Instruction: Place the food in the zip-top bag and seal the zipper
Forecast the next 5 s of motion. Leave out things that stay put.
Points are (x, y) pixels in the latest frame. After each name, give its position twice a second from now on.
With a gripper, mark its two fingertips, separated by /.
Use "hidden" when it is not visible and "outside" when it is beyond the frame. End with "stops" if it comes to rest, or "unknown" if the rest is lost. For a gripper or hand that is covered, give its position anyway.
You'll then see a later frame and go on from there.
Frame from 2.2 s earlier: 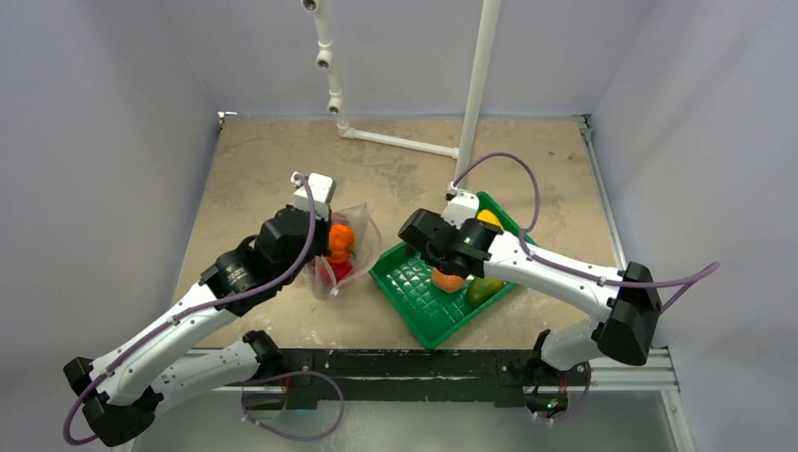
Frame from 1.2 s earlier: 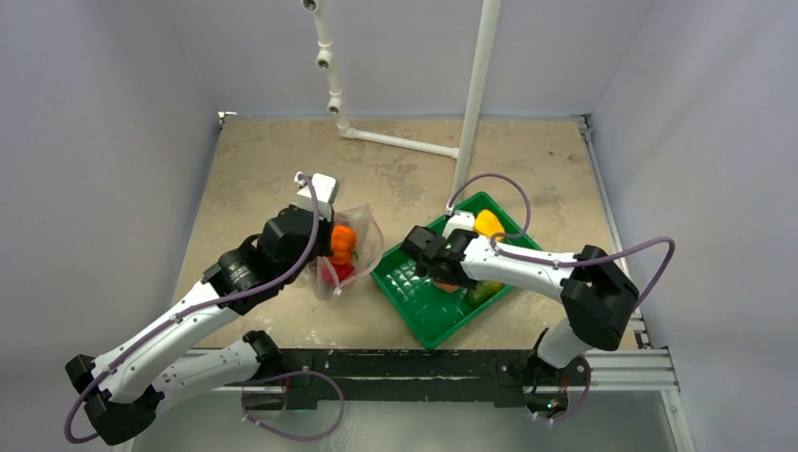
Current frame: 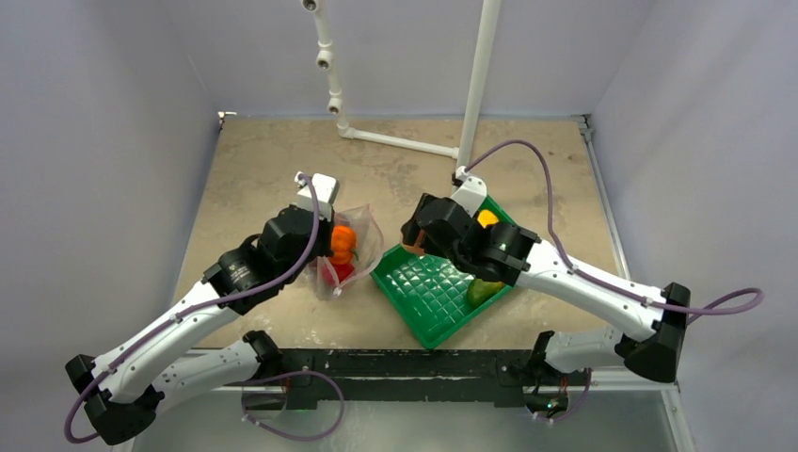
clear zip-top bag: (347, 251) (347, 251) (346, 251) (344, 252) (345, 252) (345, 252) (345, 252) (342, 248) (327, 229) (338, 241) (342, 225)
peach: (415, 241) (376, 231) (357, 240) (347, 248) (345, 247) (344, 246) (344, 246) (342, 241) (324, 229) (325, 243) (328, 231)
small orange pumpkin: (343, 242) (343, 242) (342, 243) (342, 243) hidden hidden hidden hidden (311, 228) (333, 228) (340, 215)
red fruit: (339, 268) (339, 268) (337, 271) (334, 275) (334, 275) (334, 275) (334, 275) (336, 271) (335, 258) (347, 264) (356, 249)
robot's left gripper: (333, 221)/(333, 221) (333, 221)/(333, 221) (333, 221)/(333, 221) (333, 221)/(333, 221) (333, 221)/(333, 221) (333, 222)/(333, 222) (333, 222)/(333, 222) (330, 221)/(330, 221) (295, 199)/(295, 199) (295, 229)/(295, 229) (298, 206)/(298, 206)
robot's right gripper: (406, 229)/(434, 236) (362, 224)/(392, 227) (342, 235)/(371, 236) (332, 242)/(370, 243) (344, 234)/(381, 238) (360, 238)/(391, 245) (366, 252)/(383, 255) (372, 249)/(372, 249) (348, 204)/(348, 204) (354, 219)/(354, 219) (343, 185)/(343, 185)

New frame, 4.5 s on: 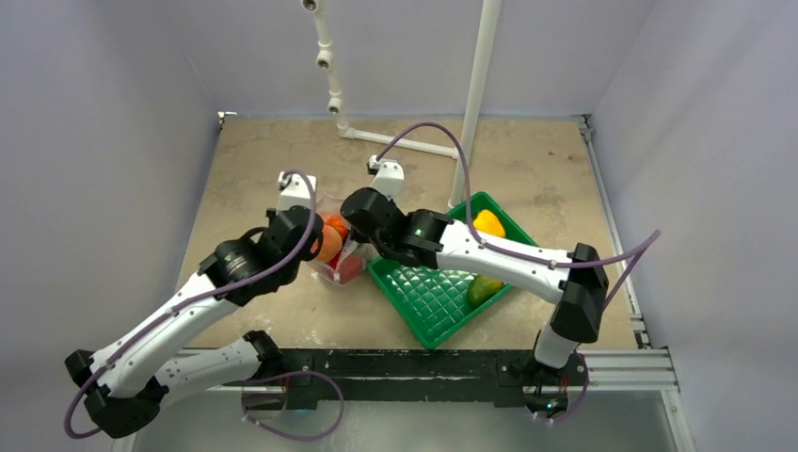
clear zip-top bag: (339, 242) (342, 224) (351, 233) (349, 233) (347, 227) (341, 233) (335, 241) stops
peach: (325, 243) (329, 230) (333, 232) (332, 233) (331, 225) (326, 232) (320, 242) stops
red fruit: (348, 265) (356, 248) (364, 247) (359, 252) (358, 248) (349, 256) (339, 266) stops
robot's left gripper: (297, 229)/(297, 229) (298, 207)/(298, 207) (320, 233)/(320, 233) (305, 213)/(305, 213) (308, 217)/(308, 217) (290, 196)/(290, 196) (294, 208)/(294, 208) (304, 215)/(304, 215) stops
robot's right gripper: (354, 220)/(354, 220) (342, 185)/(342, 185) (346, 212)/(346, 212) (356, 200)/(356, 200) (368, 214)/(368, 214) (358, 191)/(358, 191) (356, 211)/(357, 211) (358, 203)/(378, 206) (407, 210)/(432, 218) (435, 228)/(461, 238) (449, 246)/(476, 263)

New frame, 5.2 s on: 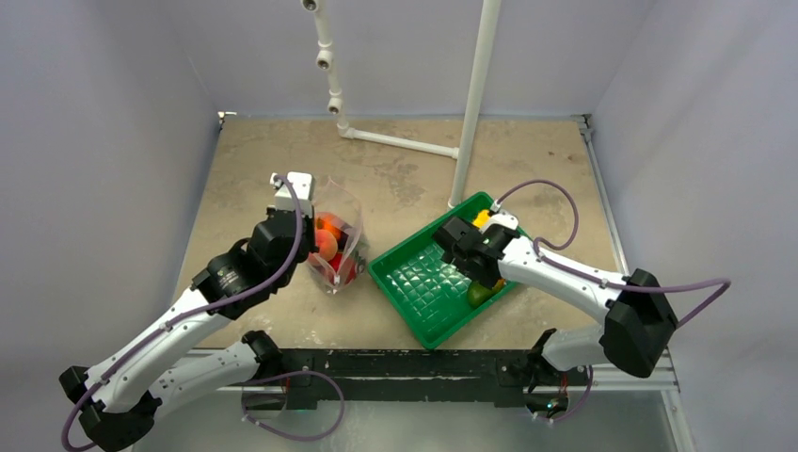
green-orange mango: (486, 286) (486, 286) (486, 286) (486, 286) (486, 286) hidden hidden (470, 257) (464, 255) (461, 252) (464, 242)
robot's right gripper: (455, 258)/(482, 275) (458, 264)/(484, 280) (457, 264)/(483, 278) (457, 263)/(484, 277) (459, 274)/(488, 286) (434, 250)/(461, 265) (444, 251)/(472, 272) (460, 231)/(482, 259) (460, 234)/(479, 263) (462, 240)/(474, 257) (463, 230)/(477, 248)

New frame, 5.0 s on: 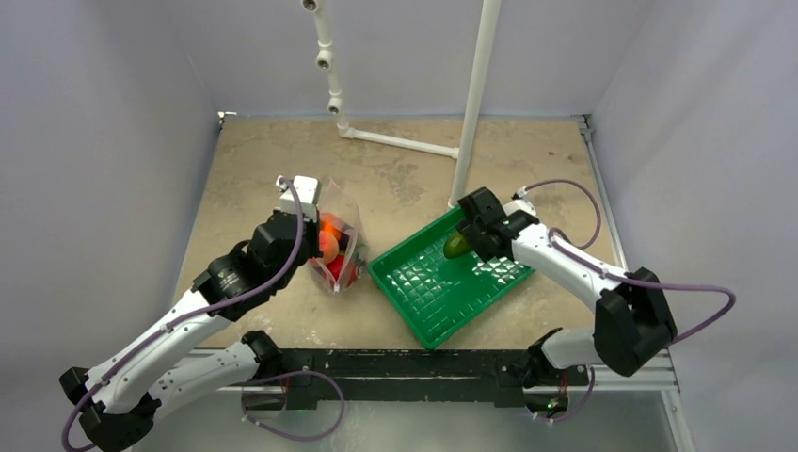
green-orange mango: (464, 241) (441, 203) (373, 194) (344, 202) (335, 213) (339, 224) hidden hidden (348, 241) stops
robot's right gripper: (463, 229)/(478, 246) (438, 184)/(455, 196) (358, 190)/(379, 192) (332, 199)/(355, 195) (319, 211)/(343, 205) (328, 224)/(353, 219) (322, 223)/(360, 218) (330, 208)/(370, 208) (392, 202)/(429, 210) (452, 213)/(488, 225) (474, 205)/(505, 223)

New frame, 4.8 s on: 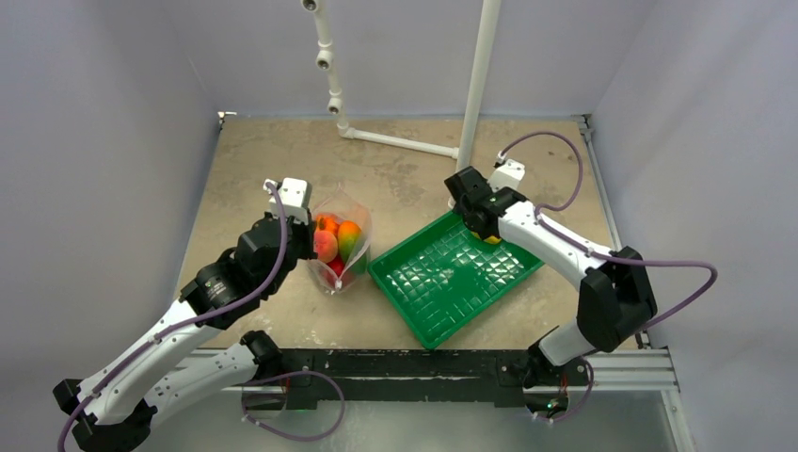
yellow bell pepper: (487, 226) (487, 226) (487, 226) (486, 226) (485, 225) (486, 220) (482, 197) (428, 194) hidden hidden hidden
robot's right gripper: (471, 207)/(503, 223) (470, 203)/(500, 221) (474, 218)/(503, 236) (474, 215)/(502, 234) (474, 219)/(501, 238) (476, 216)/(500, 232) (472, 195)/(498, 208) (424, 198)/(450, 198) (352, 222)/(383, 214) (336, 241)/(370, 231) (327, 237)/(366, 227)

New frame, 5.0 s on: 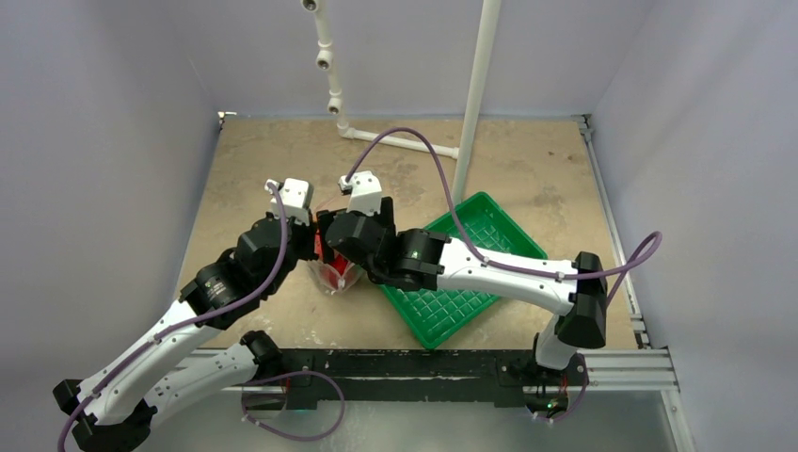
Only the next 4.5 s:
robot's right gripper: (326, 236)/(366, 227) (324, 230)/(366, 222) (323, 224)/(366, 217) (317, 248)/(356, 239) (322, 297)/(357, 288) (318, 303)/(347, 297) (327, 293)/(347, 291) (331, 279)/(339, 278) (337, 273)/(337, 273) (361, 246)/(361, 246)

